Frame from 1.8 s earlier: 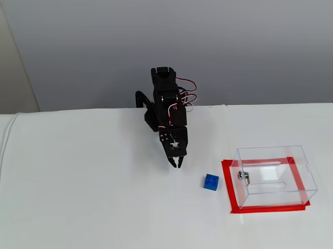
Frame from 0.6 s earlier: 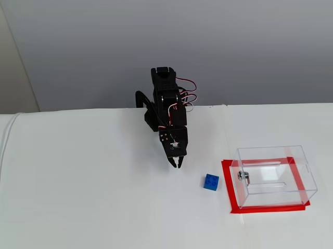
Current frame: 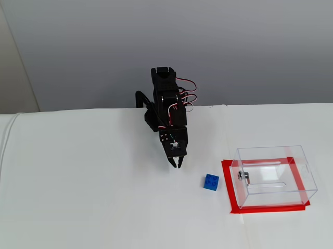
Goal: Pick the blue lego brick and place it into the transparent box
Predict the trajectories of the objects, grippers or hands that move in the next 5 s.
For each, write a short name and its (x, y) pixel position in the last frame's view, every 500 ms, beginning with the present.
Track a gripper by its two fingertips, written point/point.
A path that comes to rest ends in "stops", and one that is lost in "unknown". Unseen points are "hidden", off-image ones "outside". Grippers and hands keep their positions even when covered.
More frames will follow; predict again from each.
black robot gripper: (176, 167)/(179, 168) (176, 167)/(179, 168) (176, 167)/(179, 168) (176, 167)/(179, 168) (176, 167)/(179, 168) (183, 166)/(186, 166) (189, 164)/(192, 164) (193, 162)/(196, 162) (193, 159)/(196, 159) (195, 156)/(198, 156) (199, 155)/(202, 155)

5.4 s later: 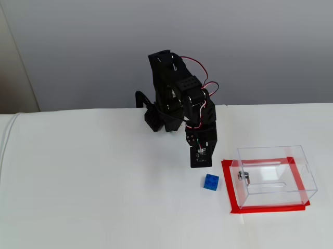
blue lego brick: (211, 182) (211, 182) (211, 182) hidden hidden hidden hidden (211, 182) (216, 199) (220, 211) (220, 211)
black robot gripper: (204, 159)/(208, 159) (200, 166)/(214, 167) (191, 170)/(214, 172) (194, 174)/(216, 176) (197, 177)/(218, 180) (198, 179)/(219, 183) (198, 180)/(219, 183) (198, 181)/(218, 185) (206, 183)/(217, 186) (212, 184)/(217, 185) (210, 184)/(218, 185)

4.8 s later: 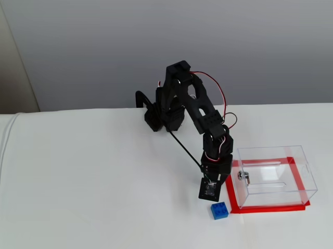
black robot gripper: (213, 184)/(217, 185) (205, 185)/(218, 185) (190, 189)/(217, 185) (196, 197)/(223, 192) (202, 206)/(228, 200) (206, 209)/(231, 204) (208, 213)/(232, 207) stops

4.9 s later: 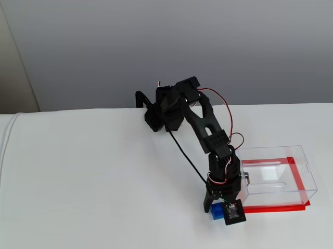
blue lego brick: (220, 211) (220, 211) (221, 211) (229, 199) (237, 188) (250, 172) (272, 154) (275, 163) (272, 192) (274, 190) (277, 188)
black robot gripper: (207, 212)/(232, 208) (207, 213)/(230, 209) (211, 212)/(229, 209) (219, 202)/(237, 197) (227, 192)/(244, 185) (240, 178)/(257, 169) (264, 161)/(277, 149) (267, 165)/(280, 152) (263, 168)/(279, 154) (263, 163)/(274, 154) (264, 158)/(269, 155)

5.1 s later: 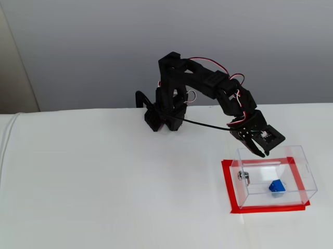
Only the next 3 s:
black robot gripper: (264, 157)/(268, 155) (227, 148)/(231, 147) (197, 147)/(201, 147) (186, 160)/(190, 160) (179, 166)/(183, 167) (176, 169)/(179, 169) (175, 168)/(178, 169)

